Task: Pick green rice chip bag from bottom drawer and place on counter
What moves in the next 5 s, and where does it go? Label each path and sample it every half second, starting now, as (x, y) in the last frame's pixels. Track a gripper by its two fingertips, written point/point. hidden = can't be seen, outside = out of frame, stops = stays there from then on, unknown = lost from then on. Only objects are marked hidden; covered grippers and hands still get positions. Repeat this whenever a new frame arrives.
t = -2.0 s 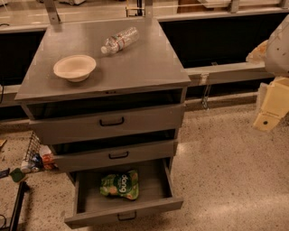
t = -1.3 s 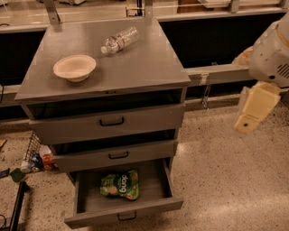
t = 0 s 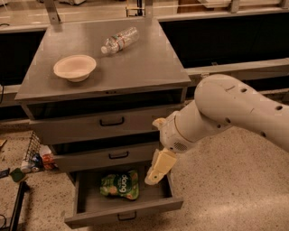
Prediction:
robot gripper: (149, 182)/(153, 123) (142, 194)/(148, 142) (135, 198)/(143, 151) (129, 197)/(139, 155) (122, 196)/(135, 159) (119, 200)/(130, 167) (118, 205)/(128, 173) (115, 202)/(126, 172) (112, 201)/(123, 171) (110, 200)/(122, 170) (110, 199)/(121, 170)

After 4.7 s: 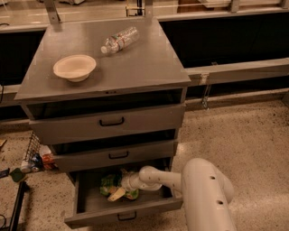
green rice chip bag: (120, 185) (120, 185) (120, 186) (120, 186) (121, 188) (122, 189) (125, 189) (130, 188) (137, 189) (142, 200) (139, 192)
robot gripper: (110, 199)/(121, 170) (110, 199)/(121, 170) (110, 198)/(120, 171) (111, 197)/(120, 172) (112, 195)/(120, 176) (114, 194)/(121, 180) (117, 193)/(123, 181) (122, 194)/(127, 181) (129, 197)/(133, 183) (136, 212)/(140, 192) (135, 205)/(138, 185)

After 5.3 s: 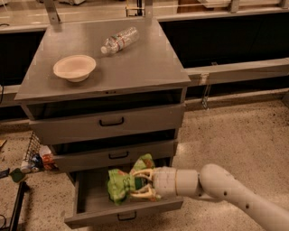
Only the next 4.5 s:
green rice chip bag: (134, 180) (128, 146) (129, 121) (130, 102) (131, 98) (140, 73) (146, 52) (146, 45) (142, 46) (141, 55)
robot gripper: (131, 194)/(133, 174) (125, 160)/(127, 140) (126, 136)/(129, 114) (127, 119)/(130, 96) (129, 115)/(131, 93) (138, 89)/(140, 66) (143, 68)/(144, 45) (141, 58)/(142, 38) (136, 57)/(138, 37) (135, 64)/(137, 32)

